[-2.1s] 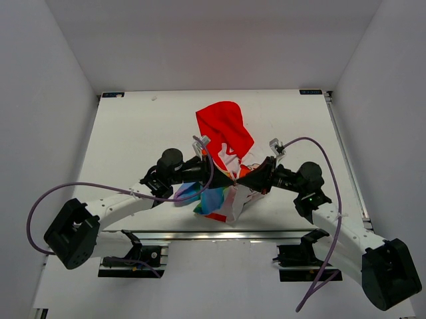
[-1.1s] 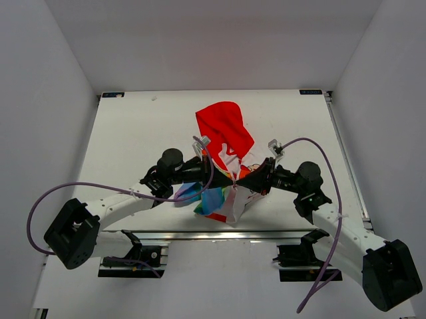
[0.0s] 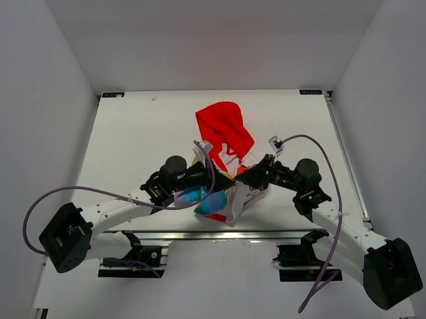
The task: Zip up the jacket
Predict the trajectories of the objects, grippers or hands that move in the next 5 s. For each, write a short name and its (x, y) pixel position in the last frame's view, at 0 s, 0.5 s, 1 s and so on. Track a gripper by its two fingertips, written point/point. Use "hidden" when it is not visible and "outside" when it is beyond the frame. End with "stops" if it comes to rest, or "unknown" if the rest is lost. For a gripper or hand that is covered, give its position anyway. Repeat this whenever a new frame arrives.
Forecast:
robot's left gripper: (235, 184)/(235, 184) (236, 198)/(236, 198) (235, 198)/(235, 198) (235, 197)/(235, 197) (234, 197)/(234, 197) (234, 196)/(234, 196) (232, 198)/(232, 198) (232, 198)/(232, 198) (231, 195)/(231, 195) (228, 192)/(228, 192) (228, 197)/(228, 197)
robot's right gripper: (236, 175)/(236, 175) (239, 183)/(243, 179) (246, 193)/(253, 187) (233, 212)/(237, 208) (231, 203)/(234, 201) (232, 201)/(233, 200) (232, 203)/(232, 203) (229, 201)/(229, 201) (226, 191)/(226, 191) (225, 186)/(225, 186) (227, 188)/(227, 188)

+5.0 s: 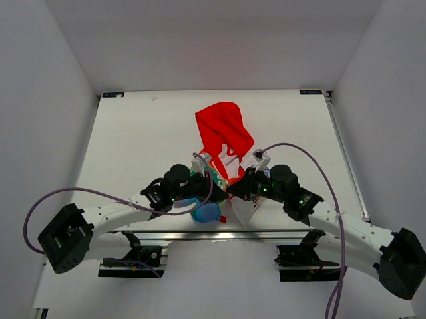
robot's left gripper: (228, 197)/(228, 197) (228, 201)/(228, 201) (227, 198)/(227, 198) (229, 200)/(229, 200) (229, 202)/(230, 202) (204, 203)/(220, 209) (220, 183)/(239, 201) (216, 170)/(232, 183) (221, 171)/(237, 186) (226, 176)/(230, 180) (229, 178)/(229, 178)
robot's right gripper: (227, 188)/(227, 188) (230, 191)/(230, 191) (228, 183)/(228, 183) (236, 186)/(236, 186) (237, 188)/(237, 188) (241, 171)/(241, 171) (226, 161)/(226, 161) (224, 166)/(224, 166) stops

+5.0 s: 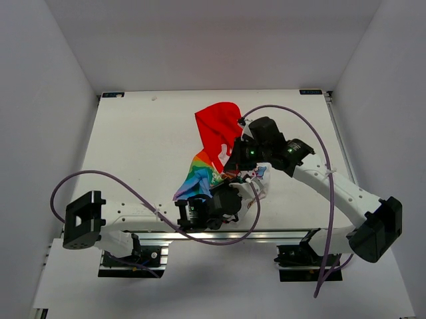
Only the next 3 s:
robot's left gripper: (230, 178)/(230, 178) (225, 182)/(225, 182) (219, 190)/(219, 190) (210, 194)/(210, 194) (210, 203)/(215, 207) (195, 203)/(216, 214) (141, 164)/(159, 152)
robot's right gripper: (224, 168)/(224, 168) (224, 171)/(224, 171) (229, 158)/(229, 158) (223, 123)/(223, 123) (226, 125)/(226, 125) (234, 131)/(250, 129) (271, 146)/(290, 152)

